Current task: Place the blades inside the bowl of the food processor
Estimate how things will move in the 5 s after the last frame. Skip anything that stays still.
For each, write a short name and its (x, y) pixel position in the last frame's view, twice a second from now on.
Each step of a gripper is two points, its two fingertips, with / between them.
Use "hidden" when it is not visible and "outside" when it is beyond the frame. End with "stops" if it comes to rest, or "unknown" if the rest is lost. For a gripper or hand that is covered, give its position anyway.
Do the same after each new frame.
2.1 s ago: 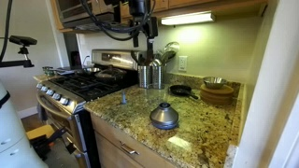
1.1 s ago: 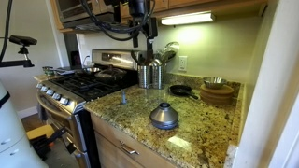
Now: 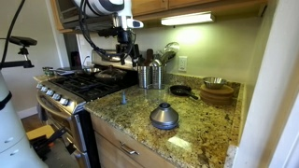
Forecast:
grey food processor blade: (124, 98) (124, 98) (124, 98) (124, 98) (124, 98) (124, 98) (124, 98) (123, 96) (122, 93) (126, 82) (137, 76)
gripper: (135, 66)/(124, 64) (134, 67)/(123, 65) (128, 75)/(118, 72) (129, 85)/(120, 81) (128, 91)/(120, 87) (127, 93)/(120, 90) (126, 94)/(121, 91) (124, 93)/(123, 92) (122, 90)/(121, 89) (126, 77)/(125, 76) (137, 71)/(136, 71)

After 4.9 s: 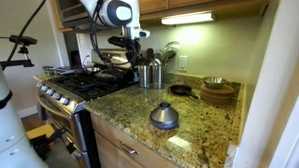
grey food processor blade: (136, 76) (147, 75) (157, 79) (160, 83) (157, 85) (151, 87) (142, 88) (134, 89) (133, 90) (134, 92) (136, 97)
clear plastic food processor bowl: (156, 95) (156, 95) (156, 95) (156, 95) (156, 95) (154, 95) (145, 97) (136, 99) stops
gripper: (136, 72)/(135, 71) (148, 70)/(147, 69) (157, 73)/(156, 72) (158, 77)/(157, 76) (156, 81)/(155, 81) (151, 83)/(150, 82) (140, 83)/(139, 82) (132, 85)/(131, 84) (132, 85)/(131, 84) (133, 88)/(132, 87) (137, 92)/(136, 91)

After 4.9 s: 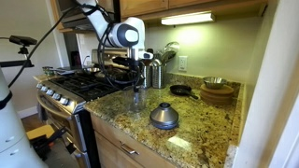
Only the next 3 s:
gripper: (137, 91)/(136, 91) (137, 92)/(136, 91) (137, 92)/(135, 91) (137, 92)/(136, 91) (138, 93)/(137, 92) (138, 93)/(135, 92) (135, 94)/(129, 90)

